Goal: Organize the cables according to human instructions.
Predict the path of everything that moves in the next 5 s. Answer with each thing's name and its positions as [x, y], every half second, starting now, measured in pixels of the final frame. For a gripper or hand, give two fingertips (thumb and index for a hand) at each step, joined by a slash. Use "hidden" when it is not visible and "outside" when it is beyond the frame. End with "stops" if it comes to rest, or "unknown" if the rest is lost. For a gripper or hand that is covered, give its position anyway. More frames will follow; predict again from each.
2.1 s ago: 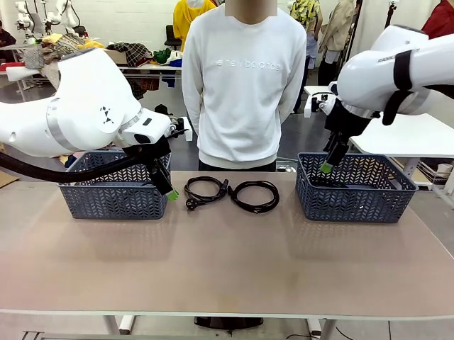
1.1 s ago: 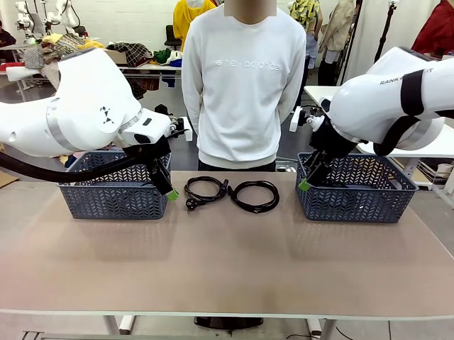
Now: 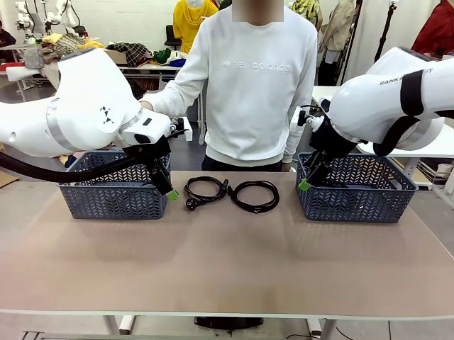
hand on the left: [139, 129]/[128, 143] [141, 137]/[131, 153] [141, 139]/[132, 156] [140, 140]/[132, 157] stops
robot's left gripper: [174, 197]/[168, 176] [174, 197]/[168, 176] [174, 197]/[168, 176] [192, 192]/[185, 171] [216, 192]/[208, 174] [221, 197]/[212, 181] [222, 197]/[213, 181] [222, 200]/[214, 184] [220, 203]/[212, 189] [222, 206]/[214, 191] [220, 209]/[213, 197]

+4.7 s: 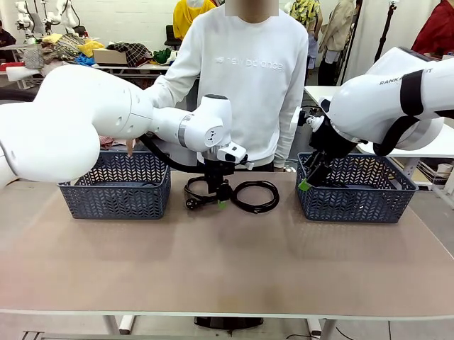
coiled black power cord with plug: [206, 192] [206, 192] [208, 193] [208, 192] [205, 165] [194, 142] [168, 135] [149, 146] [145, 162] [140, 177] [138, 186]
hand on the left: [137, 140]/[130, 157] [138, 141]/[131, 159] [138, 141]/[131, 159] [162, 107]/[154, 123] outside outside [196, 167]/[194, 174] stops
robot's left gripper: [221, 207]/[213, 193] [219, 208]/[213, 199] [217, 203]/[216, 202] [216, 202]/[214, 200] [216, 177]/[214, 174] [206, 150]/[205, 147] [174, 142]/[173, 139] [146, 156]/[146, 153] [133, 164]/[133, 161] [134, 168]/[134, 163] [135, 168]/[131, 152]

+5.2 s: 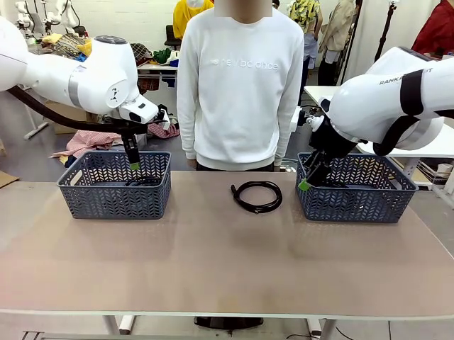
hand on the left: [196, 169]/[195, 176] [196, 169]/[195, 176] [196, 169]/[195, 176] [197, 169]/[195, 176] [197, 168]/[196, 176] [198, 168]/[196, 175] [196, 169]/[193, 176] [194, 169]/[191, 177] outside [138, 153]/[130, 169] [137, 151]/[129, 168]
hand on the right: [274, 174]/[275, 181] [274, 174]/[275, 181] [275, 174]/[276, 181] [275, 174]/[276, 181] [275, 174]/[276, 180] [275, 174]/[277, 180] [276, 174]/[278, 180] [277, 174]/[279, 181] [279, 174]/[281, 181] [284, 175]/[286, 181] [283, 174]/[285, 181]
robot's left gripper: [135, 168]/[130, 150] [136, 170]/[131, 153] [138, 171]/[132, 153] [143, 167]/[136, 150] [165, 162]/[155, 146] [169, 180]/[160, 162] [173, 183]/[165, 164] stops

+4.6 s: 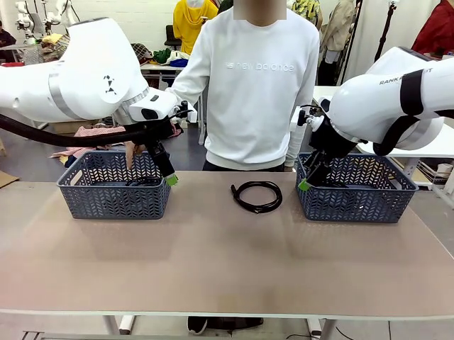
hand on the left: [138, 153]/[130, 169] [137, 151]/[129, 168] [136, 149]/[128, 166] [134, 150]/[125, 167] [134, 150]/[126, 167] [135, 149]/[128, 166] [135, 148]/[128, 164] [133, 145]/[125, 162] [132, 145]/[124, 162] [133, 146]/[125, 163] [134, 147]/[127, 164]
hand on the right: [285, 175]/[287, 181] [282, 174]/[284, 181] [279, 174]/[282, 180] [277, 174]/[279, 180] [277, 174]/[278, 180] stops
robot's left gripper: [173, 182]/[164, 164] [173, 182]/[164, 164] [179, 173]/[177, 152] [204, 172]/[218, 152] [215, 185]/[234, 168] [216, 181]/[235, 165] [216, 184]/[235, 168] [223, 191]/[245, 178] [229, 199]/[253, 191] [228, 200]/[251, 192] [229, 203]/[250, 194]

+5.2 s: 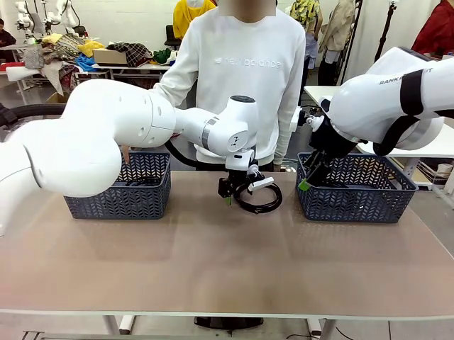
coiled black cable: [258, 197] [258, 197] [257, 197] [255, 195] [249, 186] [236, 163] [223, 140] [172, 129] [142, 144] [136, 155] [135, 162]
hand on the left: [135, 147]/[128, 164] [135, 147]/[128, 164] [135, 147]/[128, 163] [135, 145]/[129, 161] [135, 144]/[129, 160] outside outside outside [198, 165]/[197, 172] stops
robot's left gripper: [229, 203]/[250, 194] [229, 205]/[250, 196] [232, 206]/[246, 200] [236, 204]/[240, 202] [237, 203]/[239, 202] [235, 186]/[238, 184] [206, 153]/[209, 151] [152, 141]/[155, 138] [121, 160]/[124, 157] [119, 171]/[121, 168] [121, 174]/[123, 170]

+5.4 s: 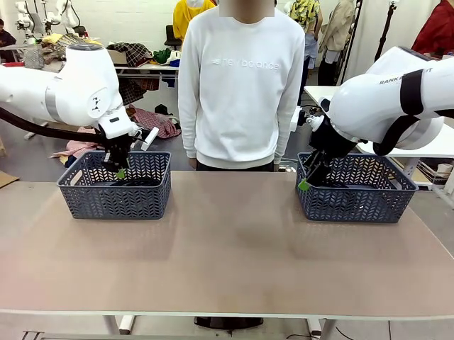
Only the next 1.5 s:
robot's left gripper: [120, 176]/[126, 167] [116, 178]/[128, 158] stops

